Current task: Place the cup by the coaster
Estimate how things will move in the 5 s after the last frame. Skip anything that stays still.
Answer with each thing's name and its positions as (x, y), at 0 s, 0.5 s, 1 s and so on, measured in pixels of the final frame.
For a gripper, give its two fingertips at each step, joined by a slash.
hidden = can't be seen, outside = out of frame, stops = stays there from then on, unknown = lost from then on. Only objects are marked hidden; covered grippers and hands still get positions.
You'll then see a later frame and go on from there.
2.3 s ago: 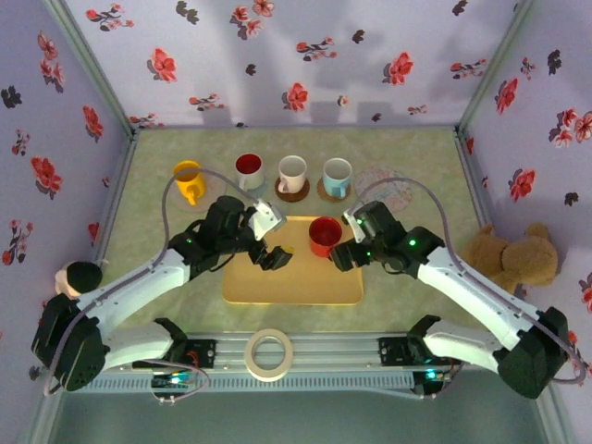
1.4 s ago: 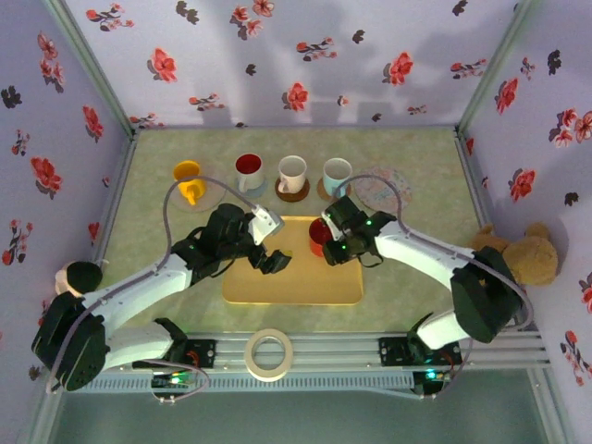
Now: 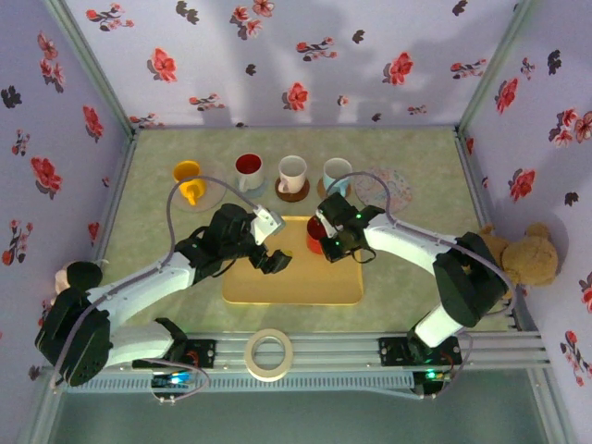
red mug: (323, 236) (319, 228) (321, 216) (352, 194) (384, 174) (390, 174) (387, 174) (388, 179) stops
robot's left gripper: (272, 227)/(291, 253) (272, 227)/(291, 253) (273, 218)/(293, 245) (283, 198)/(303, 226) (297, 186)/(316, 213) (304, 179)/(323, 204) (308, 177)/(327, 201) (309, 178)/(328, 201) (309, 178)/(328, 201) (309, 178)/(328, 201) (308, 170)/(327, 195)
robot's right gripper: (329, 253)/(333, 251) (326, 250)/(330, 248) (329, 239)/(334, 237) (356, 213)/(361, 213) (387, 194)/(393, 194) (390, 194)/(395, 195) (384, 190)/(389, 190) (385, 193)/(390, 193) (384, 193)/(389, 194) (380, 192)/(394, 193) (378, 182)/(408, 184)

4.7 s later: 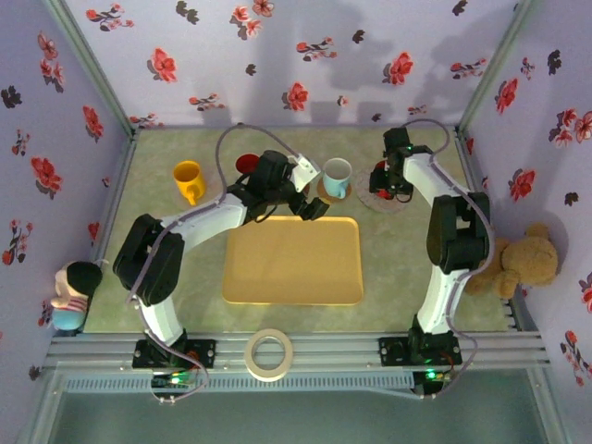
robot's left gripper: (309, 178)/(328, 202) (303, 158)/(325, 184) (256, 142)/(289, 164) (180, 170)/(221, 178) (165, 201)/(202, 201) (163, 205)/(198, 202) (157, 213)/(191, 208) (156, 214)/(189, 209) (155, 208)/(188, 203) stops
robot's right gripper: (377, 189)/(399, 190) (380, 176)/(414, 179) (395, 170)/(432, 174) (403, 192)/(439, 197) (408, 205)/(442, 213) (413, 207)/(445, 216) (406, 204)/(437, 213) (402, 203)/(432, 211) stops

